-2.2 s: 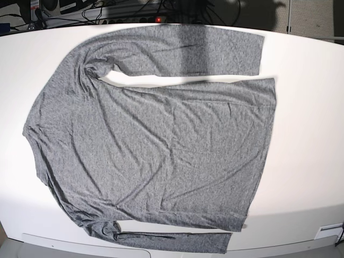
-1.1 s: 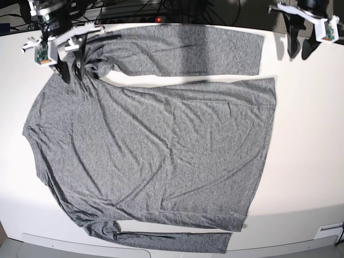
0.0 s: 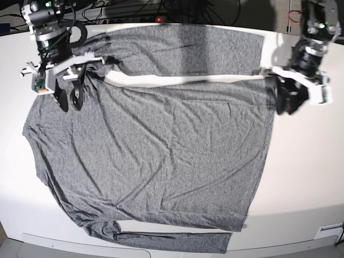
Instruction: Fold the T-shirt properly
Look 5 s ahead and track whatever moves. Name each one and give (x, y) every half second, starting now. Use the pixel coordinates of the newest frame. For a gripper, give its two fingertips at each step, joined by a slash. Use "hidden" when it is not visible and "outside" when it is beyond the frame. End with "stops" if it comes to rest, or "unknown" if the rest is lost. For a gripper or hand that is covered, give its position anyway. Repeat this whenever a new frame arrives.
robot's left gripper: (283, 115)/(274, 114) (272, 103)/(247, 96) (276, 97)/(254, 96) (272, 86)/(250, 86) (273, 92)/(251, 92) (273, 91)/(253, 91) (271, 89)/(254, 89) (265, 98)/(265, 98) stops
robot's right gripper: (82, 108)/(71, 110) (83, 105)/(73, 107) (84, 104)/(73, 106) (84, 104)/(73, 106) (84, 103)/(73, 105) (84, 103)/(73, 106) (84, 103)/(73, 106) (84, 103)/(73, 106) (89, 82)/(66, 89) (97, 99)/(74, 105) (113, 95)/(91, 102)

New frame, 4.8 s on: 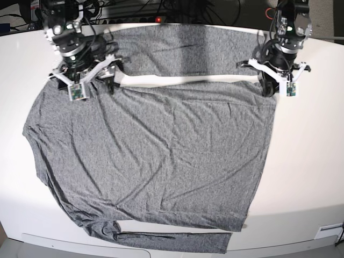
grey long-sleeved T-shirt: (150, 138) (150, 138) (150, 138) (150, 138) (148, 139) (143, 143) (140, 146) (140, 151) stops
robot's left gripper: (265, 98)/(264, 98) (265, 98)/(264, 98) (265, 98)/(264, 98) (265, 98)/(264, 98) (266, 109)/(266, 109) (269, 128)/(268, 128) (271, 139)/(270, 139) (270, 150)/(270, 150) (261, 154)/(261, 154) (243, 159)/(243, 159) (245, 163)/(245, 163)
robot's right gripper: (114, 95)/(91, 102) (113, 89)/(92, 95) (109, 89)/(97, 92) (103, 90)/(102, 91) (102, 100)/(100, 100) (68, 113)/(67, 113) (79, 129)/(78, 129) (78, 147)/(76, 147) (78, 159)/(77, 159) (91, 163)/(89, 163) (91, 164)/(90, 164)

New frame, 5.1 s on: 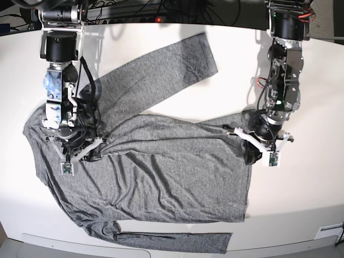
robot's left gripper: (245, 165)/(245, 165) (246, 172)/(246, 172) (246, 175)/(246, 175) (247, 174)/(247, 174) (252, 175)/(243, 174) (243, 171)/(232, 169) (229, 145)/(217, 139) (219, 80)/(207, 74) (185, 53)/(175, 45) (189, 53)/(180, 44) (184, 52)/(184, 52)
robot's right gripper: (91, 165)/(89, 165) (90, 164)/(89, 164) (89, 166)/(88, 166) (82, 173)/(81, 173) (83, 172)/(81, 173) (91, 170)/(76, 170) (100, 153)/(84, 158) (80, 118)/(63, 121) (71, 120)/(54, 122) (71, 120)/(54, 123) (72, 122)/(55, 124)

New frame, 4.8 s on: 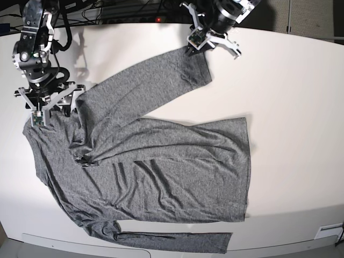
robot's left gripper: (184, 50)/(184, 50) (190, 60)/(181, 50) (188, 62)/(178, 51) (189, 57)/(179, 47) (184, 52)/(184, 52) (184, 53)/(184, 52) (184, 53)/(184, 52) (184, 53)/(184, 52) (184, 53)/(184, 52) (184, 53)/(184, 52) (184, 63)/(183, 63)
robot's right gripper: (71, 121)/(54, 123) (73, 123)/(57, 125) (73, 123)/(57, 125) (73, 123)/(57, 125) (73, 123)/(57, 125) (75, 126)/(61, 126) (77, 127)/(66, 126) (90, 127)/(80, 127) (93, 128)/(82, 128) (89, 127)/(89, 127) (87, 134)/(87, 134)

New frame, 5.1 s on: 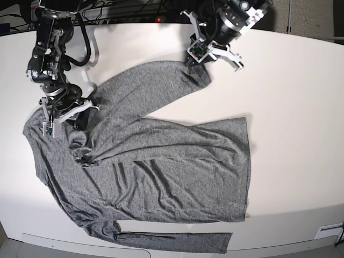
grey long-sleeved T-shirt: (138, 158) (138, 166) (138, 171) stops
robot's left gripper: (184, 65)/(184, 64) (187, 94)/(186, 94) (190, 122)/(190, 121) (192, 151)/(191, 150) (196, 160)/(195, 159) (202, 165)/(202, 165) (207, 161)/(206, 161) (212, 176)/(211, 175) (211, 179)/(211, 179) (211, 186)/(205, 179) (215, 189)/(207, 185)
robot's right gripper: (86, 136)/(86, 136) (85, 152)/(84, 152) (81, 170)/(81, 170) (78, 186)/(77, 186) (81, 189)/(80, 189) (86, 190)/(86, 190) (96, 193)/(96, 193) (92, 199)/(91, 199) (91, 201)/(91, 201) (93, 212)/(83, 208) (75, 197)/(65, 194)

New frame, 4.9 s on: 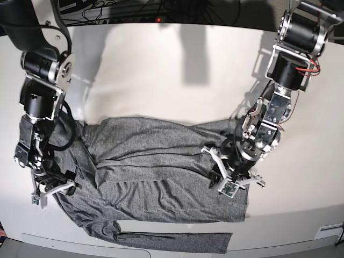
grey long-sleeved T-shirt: (138, 173) (138, 173) (138, 173) (139, 170) (148, 164) (154, 151) (159, 136) (164, 120) (164, 115) stops
robot's left gripper: (216, 192)/(209, 187) (213, 165)/(205, 162) (220, 144)/(212, 142) (229, 131)/(221, 129) (244, 124)/(237, 121) (274, 106)/(266, 105) (269, 77)/(261, 74) (269, 63)/(261, 60) (268, 55)/(260, 51) (268, 62)/(260, 58) (268, 68)/(260, 64)
robot's right gripper: (76, 200)/(66, 196) (77, 164)/(67, 163) (77, 152)/(67, 152) (78, 137)/(68, 136) (102, 124)/(92, 124) (115, 92)/(104, 93) (114, 63)/(102, 66) (89, 52)/(78, 54) (84, 48)/(73, 49) (84, 50)/(73, 51) (85, 73)/(74, 74)

